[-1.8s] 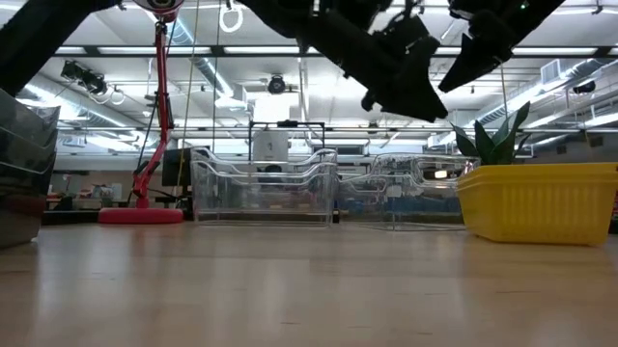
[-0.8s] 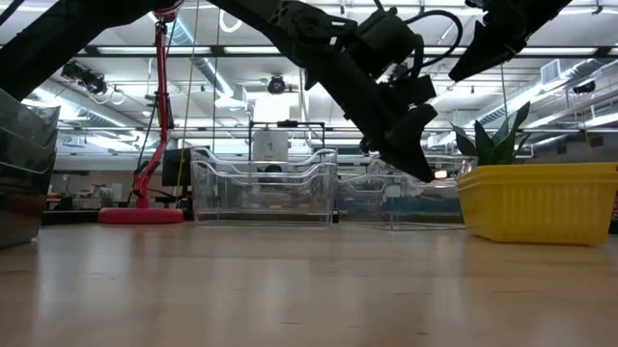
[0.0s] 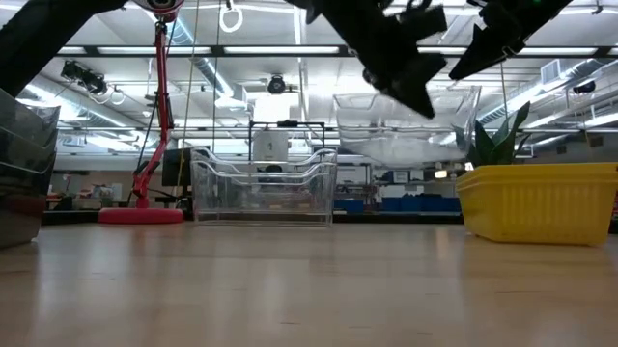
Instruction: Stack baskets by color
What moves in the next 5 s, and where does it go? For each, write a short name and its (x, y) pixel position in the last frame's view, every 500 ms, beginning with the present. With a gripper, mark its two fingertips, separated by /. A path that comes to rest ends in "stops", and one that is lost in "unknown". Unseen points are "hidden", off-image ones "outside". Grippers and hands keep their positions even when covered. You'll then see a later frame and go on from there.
clear plastic basket: (406, 126) (379, 109) (338, 81) (308, 97) (285, 114) (267, 119) (250, 122) (261, 131) (265, 141) (249, 154) (250, 160)
robot's left gripper: (431, 116)/(431, 116) (420, 98)/(420, 98) (390, 60)/(391, 60) (364, 81)/(364, 81) (341, 108)/(341, 108) (325, 95)/(325, 95) (317, 102)/(317, 102) (330, 120)/(330, 120) (335, 118)/(335, 118) (320, 128)/(321, 128) (317, 124)/(331, 123)
robot's right gripper: (451, 77)/(455, 78) (451, 73)/(455, 74) (448, 82)/(451, 83) (448, 69)/(451, 72) (454, 4)/(461, 5) (465, 15)/(474, 13) (467, 16)/(475, 13) (469, 5)/(477, 5) outside outside outside

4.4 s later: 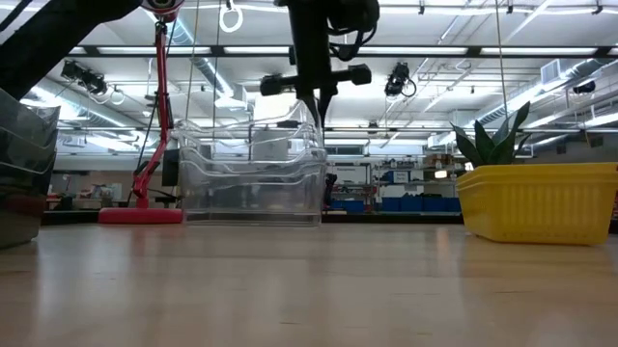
clear plastic basket: (248, 152) (250, 159) (251, 166) stops
robot's left gripper: (321, 125)/(321, 125) (319, 125)/(330, 124) (312, 114)/(329, 116) (303, 85)/(304, 89) (307, 58)/(307, 58) (296, 19)/(296, 19) outside outside (139, 10)/(138, 10) (95, 20)/(95, 19) (103, 37)/(95, 32)
robot's right gripper: outside outside outside (460, 8)/(462, 14) (479, 8)/(473, 19) (491, 25)/(483, 35) (498, 24)/(488, 35) (490, 44)/(481, 57) stops

